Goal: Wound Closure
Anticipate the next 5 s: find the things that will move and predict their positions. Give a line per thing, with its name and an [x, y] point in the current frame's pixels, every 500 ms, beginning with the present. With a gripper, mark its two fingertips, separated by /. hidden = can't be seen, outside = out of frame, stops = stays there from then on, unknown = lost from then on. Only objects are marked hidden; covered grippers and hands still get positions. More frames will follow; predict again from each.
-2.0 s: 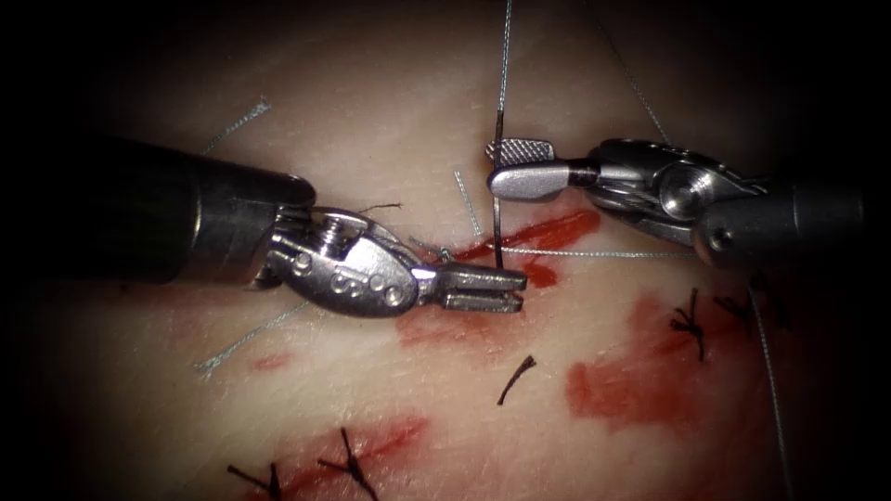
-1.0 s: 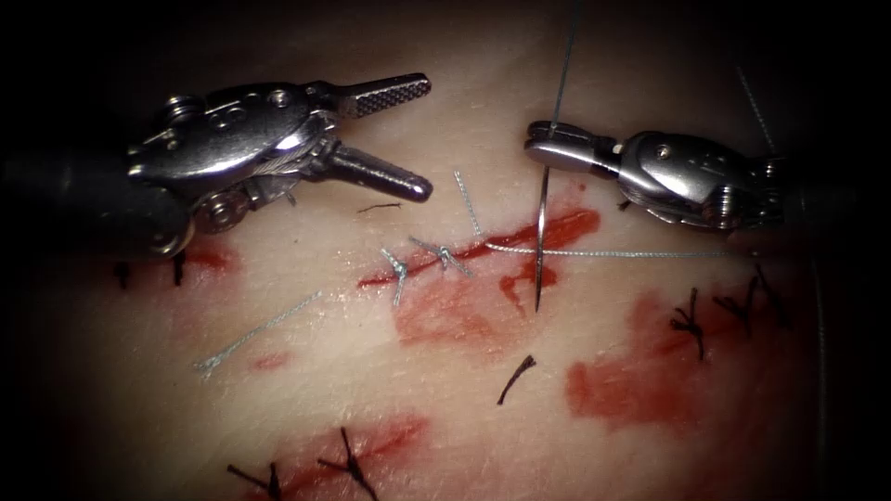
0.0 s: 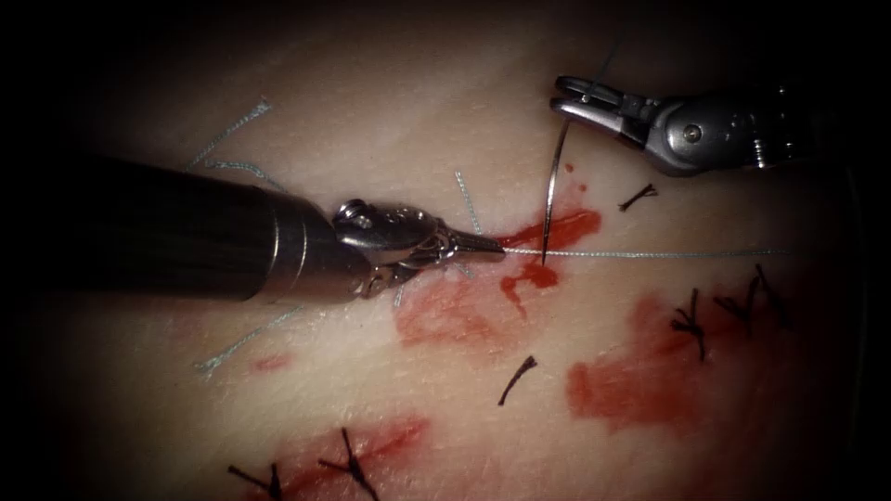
curved suture needle: [555, 174] [533, 175] [516, 174] [499, 170] [489, 177] [488, 186] [488, 191] [486, 187] [483, 181] [484, 184] [486, 188]
light blue suture thread: [682, 230] [682, 223] [678, 217] [668, 216] [662, 216] [658, 213] [655, 213] [652, 211] stops
left gripper: [501, 246]/[504, 252] [489, 244]/[489, 252] [480, 237]/[480, 245] [472, 228]/[472, 238] stops
right gripper: [557, 82]/[551, 103] [536, 88]/[529, 110] [518, 93]/[513, 116] [499, 99]/[495, 121] [485, 108]/[481, 129] [481, 117]/[477, 137] [479, 124]/[476, 145] [478, 118]/[475, 139] stops

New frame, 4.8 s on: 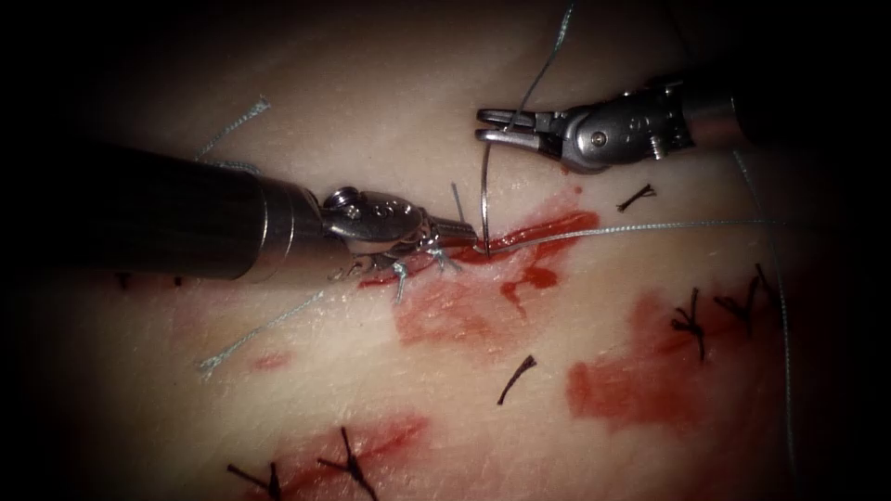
curved suture needle: [486, 188] [486, 188] [488, 193] [490, 198] [494, 207] [498, 213] [497, 211] [485, 222] [479, 239] [517, 218] [454, 83]
light blue suture thread: [647, 213] [647, 213] [647, 216] [647, 218] [647, 224] [646, 229] [642, 225] [632, 216] [621, 202] [629, 208] [627, 230]
left gripper: [476, 228]/[476, 238] [476, 228]/[476, 238] [476, 229]/[477, 239] [476, 229]/[477, 239] [476, 217]/[479, 230] [482, 208]/[483, 247] [502, 228]/[491, 300] [517, 244]/[506, 298] [526, 252]/[531, 271] [551, 198]/[554, 212] [474, 58]/[477, 65]
right gripper: [477, 114]/[476, 135] [477, 114]/[476, 134] [480, 118]/[478, 136] [483, 122]/[479, 139] [486, 134]/[481, 151] [488, 144]/[485, 160] [484, 143]/[483, 157] [479, 143]/[476, 171] [493, 112]/[478, 171] [498, 90]/[475, 148] [448, 234]/[451, 246]

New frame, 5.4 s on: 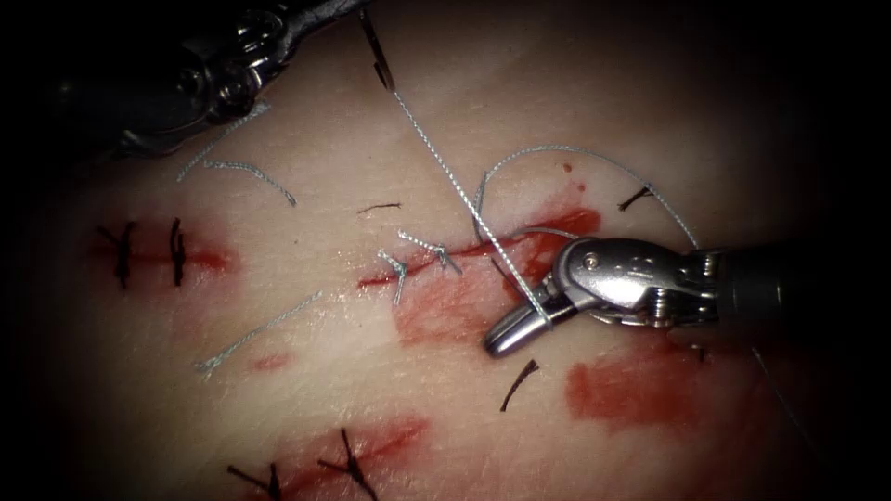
curved suture needle: [368, 25] [346, 51] [350, 76] [360, 87] stops
light blue suture thread: [571, 230] [546, 240] [534, 244] [532, 244] [532, 244] [532, 240] [535, 239] [533, 239] stops
left gripper: [379, 0]/[381, 0] [363, 24]/[365, 31] [374, 57]/[375, 67] [387, 73]/[387, 84] stops
right gripper: [486, 341]/[491, 351] [491, 287]/[494, 298] [482, 217]/[482, 227] [478, 191]/[477, 200] [485, 202]/[482, 211] [494, 197]/[491, 205] [477, 213]/[474, 222] [469, 198]/[466, 208] [469, 195]/[467, 205] [464, 199]/[461, 209] [472, 194]/[469, 204]

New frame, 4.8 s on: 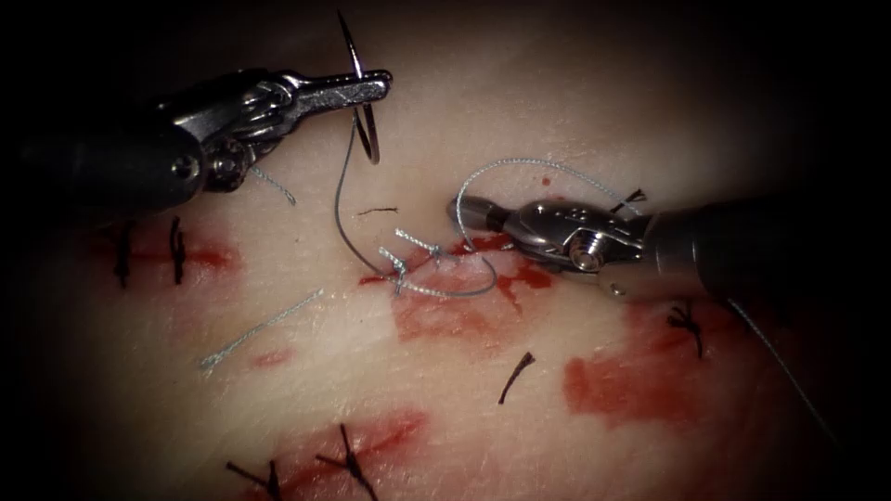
light blue suture thread: [522, 237] [536, 234] [533, 234] [535, 229] [543, 218] [544, 190] [490, 255] [490, 254] [492, 248] [492, 245] [469, 272]
left gripper: [390, 75]/[390, 86] [393, 78]/[393, 89] [394, 78]/[393, 90] [395, 78]/[394, 90] [394, 79]/[393, 90] [379, 62]/[377, 73] [379, 63]/[378, 74] stops
right gripper: [454, 203]/[451, 213] [498, 180]/[496, 191] [490, 214]/[490, 244] [487, 242]/[490, 274] [494, 259]/[496, 271] [542, 169]/[541, 202] [554, 141]/[550, 233] [524, 206]/[525, 274] [504, 240]/[506, 278] [493, 269]/[494, 282] [522, 250]/[527, 299]

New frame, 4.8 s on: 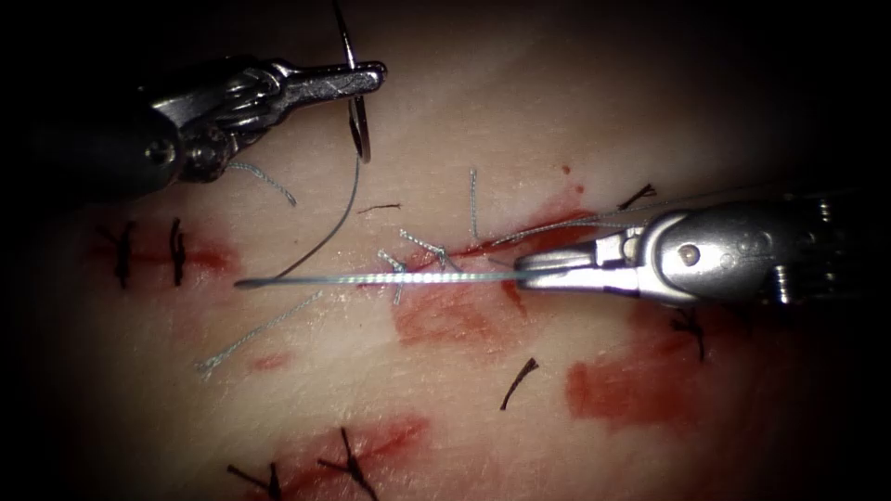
light blue suture thread: [480, 250] [452, 303] [452, 303] [445, 303] [489, 295] [523, 291] [536, 287] [536, 278] [536, 278] [536, 278] [529, 276]
right gripper: [517, 263]/[519, 281] [529, 231]/[537, 327] [511, 221]/[512, 295] [477, 249]/[477, 277] [625, 341]/[627, 359] [714, 397]/[717, 408] outside outside [624, 186]/[588, 230] [501, 274]/[491, 301] [494, 285]/[491, 295]

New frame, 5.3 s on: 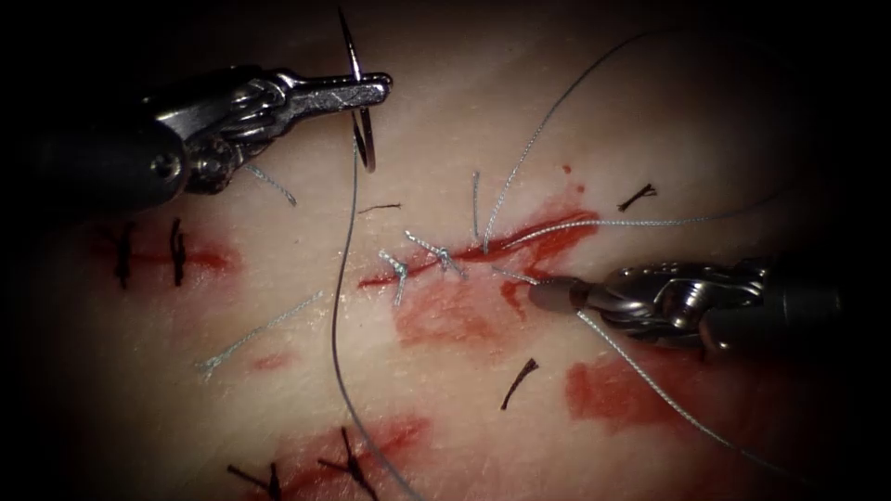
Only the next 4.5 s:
light blue suture thread: [529, 270] [523, 260] [516, 253] [511, 253] [508, 253] [508, 253] [508, 256] [501, 268] [493, 280] [487, 289]
right gripper: [533, 287]/[530, 296] [709, 309]/[708, 320] [814, 323]/[814, 334] outside [649, 207]/[613, 260] [553, 246]/[514, 302] [510, 291]/[507, 302] outside outside outside

